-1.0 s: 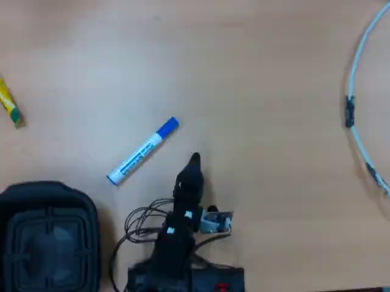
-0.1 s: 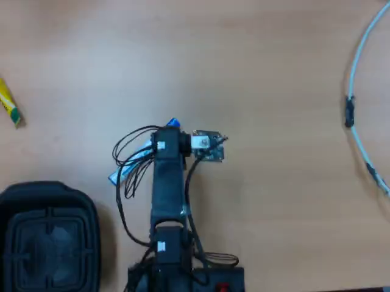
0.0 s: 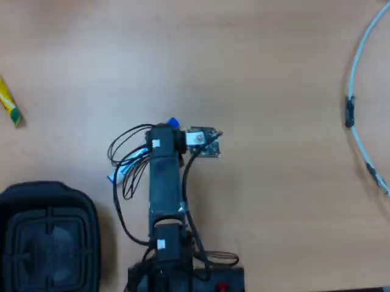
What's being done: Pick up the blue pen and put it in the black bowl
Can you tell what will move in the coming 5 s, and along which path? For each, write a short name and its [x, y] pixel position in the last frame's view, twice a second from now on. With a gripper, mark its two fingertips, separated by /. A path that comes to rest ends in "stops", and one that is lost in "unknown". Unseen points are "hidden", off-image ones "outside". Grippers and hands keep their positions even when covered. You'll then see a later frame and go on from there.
blue and white marker pen: [143, 151] [143, 151] [143, 151] [146, 153] [147, 154] [148, 155] [147, 157] [145, 163] [133, 154] [129, 151] [96, 175]
black robot gripper: [165, 159]/[179, 160] [143, 151]/[163, 147] [141, 150]/[161, 148] [142, 150]/[159, 153] [143, 151]/[155, 157] [143, 151]/[151, 160] [142, 153]/[150, 161] [141, 159]/[149, 167] [129, 149]/[137, 158] [125, 147]/[133, 155] [91, 172]/[102, 178]

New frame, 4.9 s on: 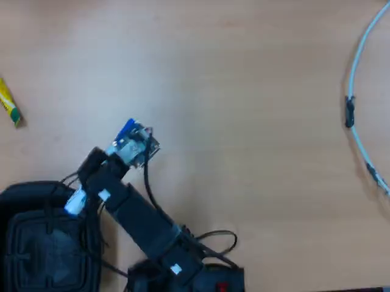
blue and white marker pen: [102, 167] [73, 208] [60, 242] [45, 248] [38, 255] [34, 256] [30, 260] stops
black robot gripper: [97, 163]/[108, 170] [66, 207]/[79, 209] [54, 242]/[66, 242] [39, 248]/[51, 247] [32, 256]/[44, 253] [30, 258]/[42, 251] [29, 255]/[45, 237] [45, 229]/[61, 214] [102, 187]/[120, 180] [174, 169]/[187, 174] [185, 201]/[191, 204]

